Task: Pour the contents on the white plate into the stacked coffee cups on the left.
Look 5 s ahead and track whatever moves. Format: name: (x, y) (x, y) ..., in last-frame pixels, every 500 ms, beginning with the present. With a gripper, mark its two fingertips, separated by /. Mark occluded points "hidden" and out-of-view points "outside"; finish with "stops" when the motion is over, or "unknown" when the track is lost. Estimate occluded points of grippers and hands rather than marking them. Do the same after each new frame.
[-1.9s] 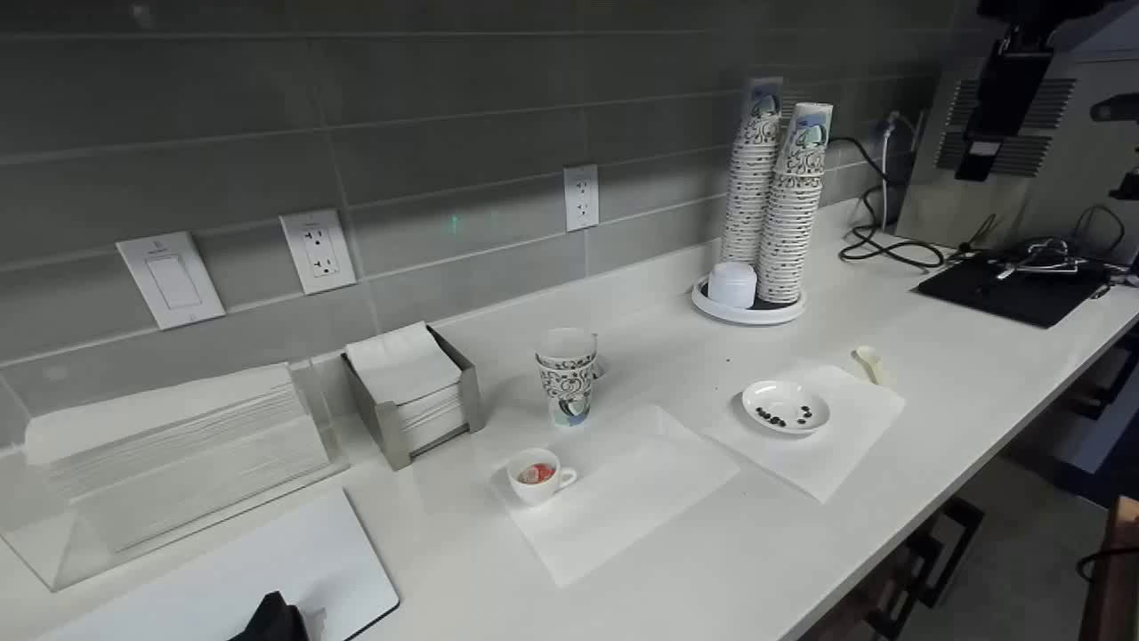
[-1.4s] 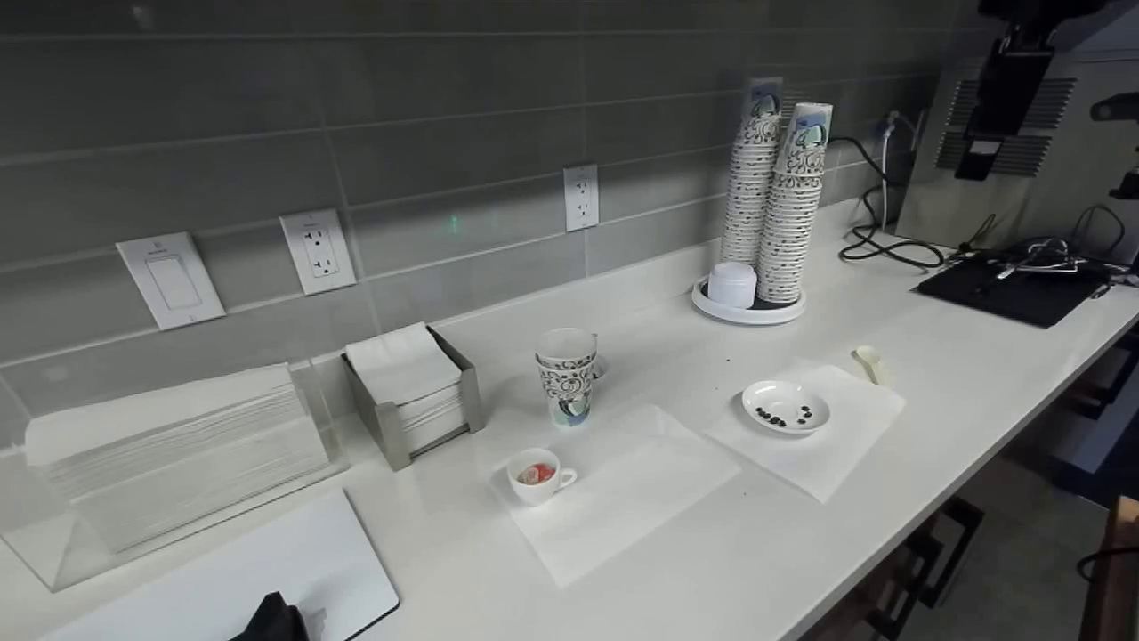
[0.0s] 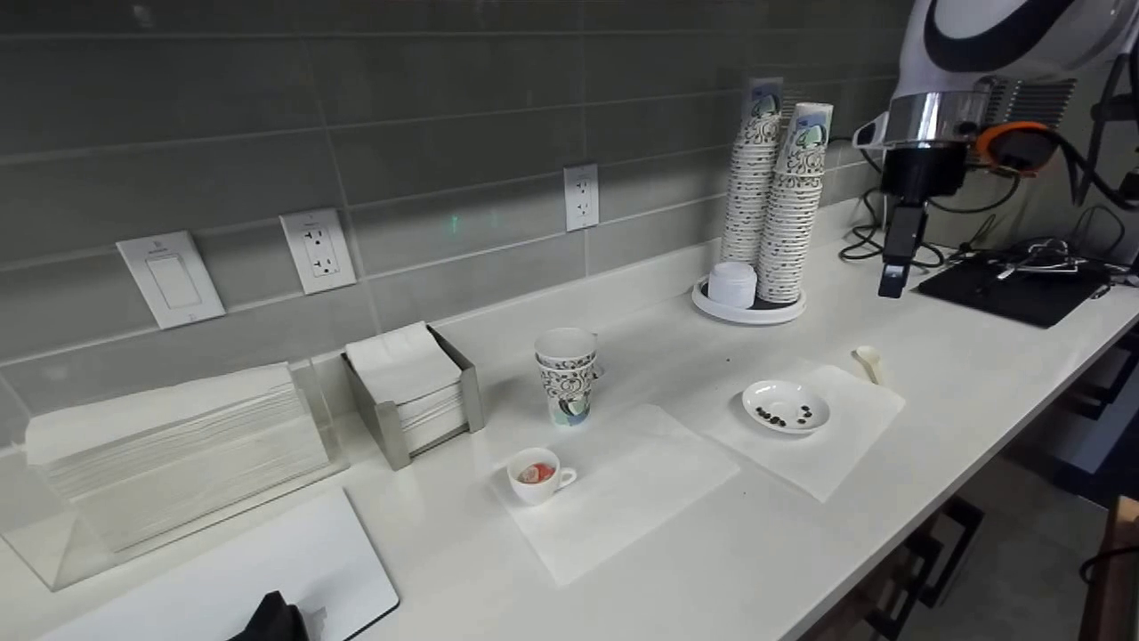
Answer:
gripper: (897, 287)/(890, 297) (889, 303)/(887, 313) (889, 304)/(887, 313) (867, 330)/(860, 338) (844, 353)/(838, 359) (825, 372)/(822, 377) (814, 382)/(809, 385) (809, 384)/(805, 386) (800, 384)/(796, 385) (798, 389)/(793, 389) (799, 395)/(795, 394)

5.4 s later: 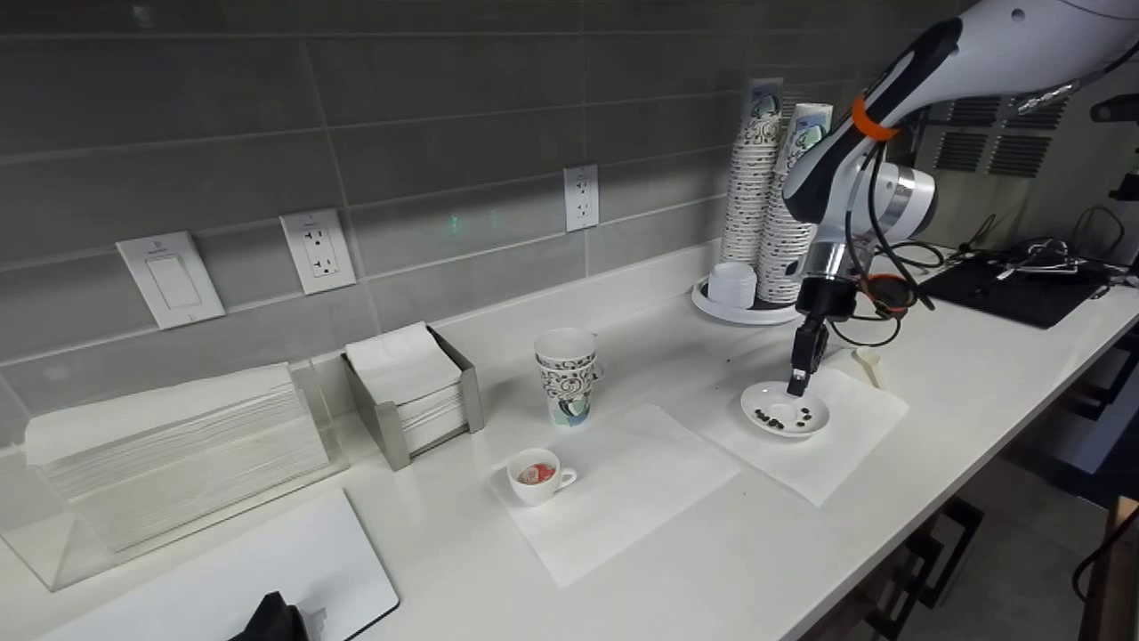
white plate: (785, 410) (790, 408) (795, 406) (759, 414) (716, 418) (705, 418) (683, 393) (655, 355) (618, 327) (583, 299) (566, 294)
dark coffee beans: (783, 418) (788, 418) (793, 417) (757, 425) (713, 428) (701, 429) (679, 404) (649, 366) (612, 337) (577, 310) (563, 305)
gripper: (800, 397)/(799, 396) (803, 393)/(802, 393) (810, 395)/(810, 394) (777, 402)/(776, 401) (723, 410)/(723, 408) (722, 409)/(722, 408) (708, 396)/(708, 394) (685, 347)/(684, 345) (647, 328)/(646, 326) (615, 298)/(614, 296) (595, 284)/(593, 282)

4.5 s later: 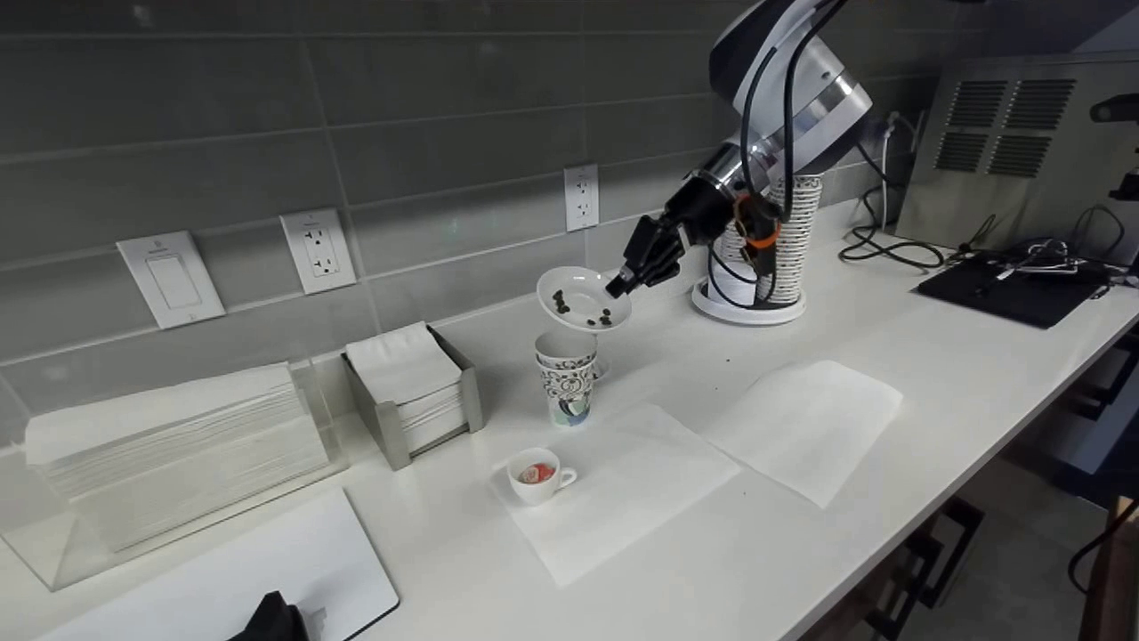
white plate: (584, 299) (567, 294) (556, 295) (559, 308) (558, 306) (558, 307) (560, 314) (562, 315) (562, 317) (562, 317) (557, 308)
dark coffee beans: (578, 310) (564, 306) (554, 307) (558, 319) (562, 323) (568, 329) (574, 340) (575, 342) (577, 344) (577, 344) (571, 336)
gripper: (617, 301)/(615, 299) (596, 283)/(594, 281) (589, 297)/(587, 295) (590, 308)/(588, 306) stops

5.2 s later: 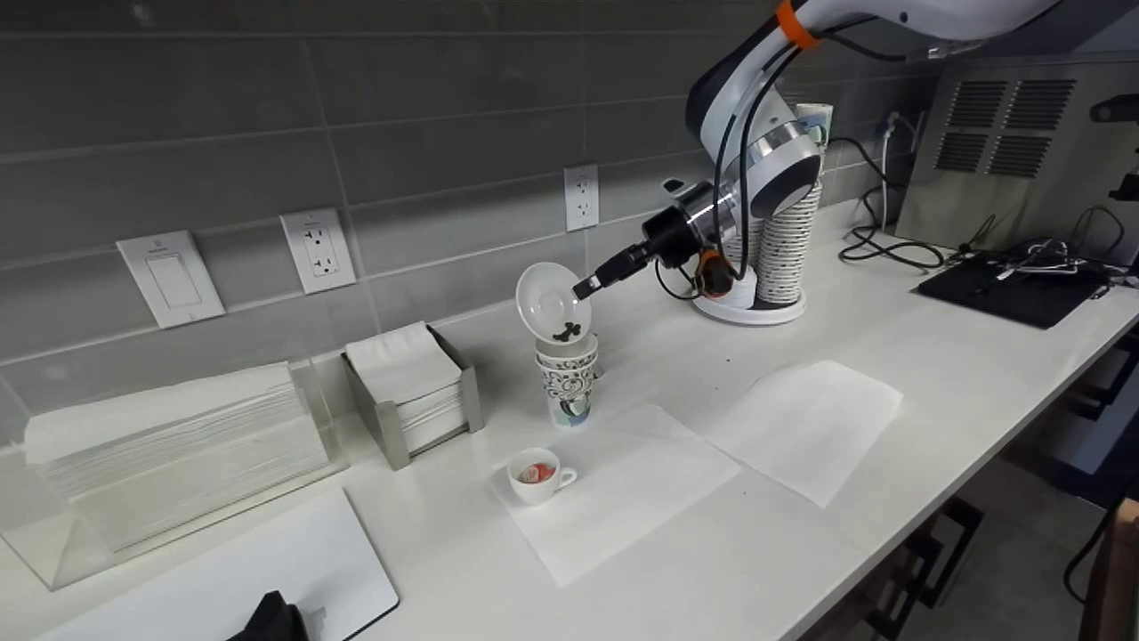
white plate: (553, 303) (552, 292) (548, 296) (547, 297) (547, 297) (549, 294) (561, 291) (574, 287) (590, 305) (612, 336) (633, 370)
gripper: (580, 299)/(579, 299) (577, 287)/(576, 287) (574, 290)/(574, 291) (571, 293)/(571, 294) (570, 288)/(570, 289) (572, 286)/(573, 287) (578, 272)/(578, 272) (598, 270)/(598, 271) (620, 303)/(620, 302) (644, 338)/(643, 337) (665, 362)/(663, 360)

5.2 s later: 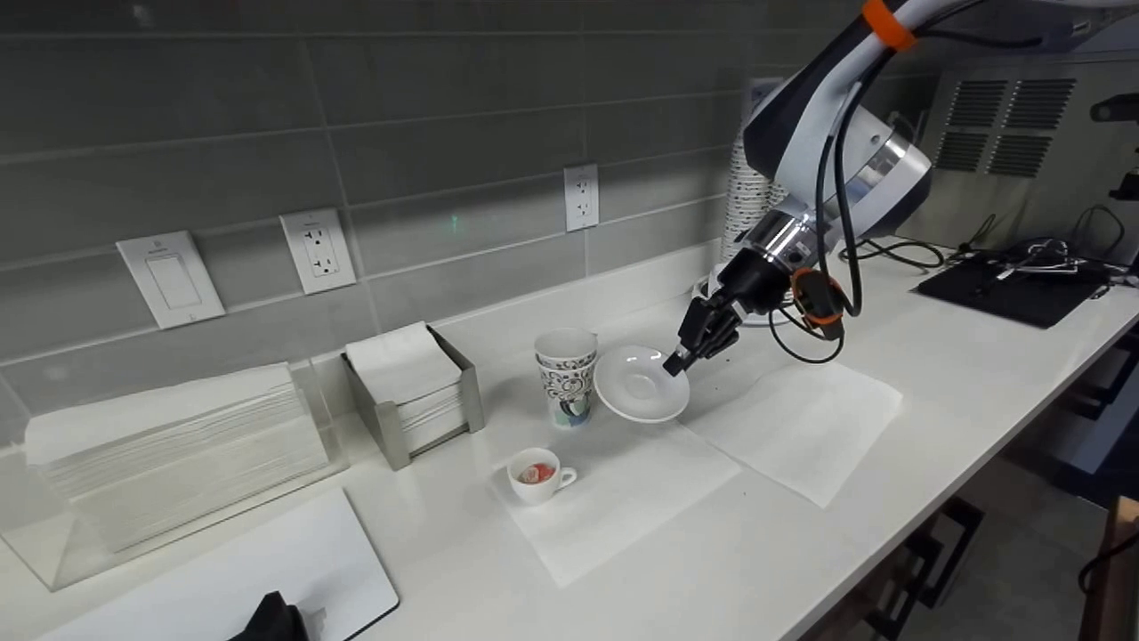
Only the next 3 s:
white plate: (641, 385) (649, 414) (637, 437) (627, 449) stops
gripper: (674, 375)/(672, 374) (680, 402)/(678, 402) (671, 427)/(669, 426) (653, 435)/(651, 434) (653, 430)/(637, 427) (659, 409)/(631, 408) (687, 384)/(652, 387)

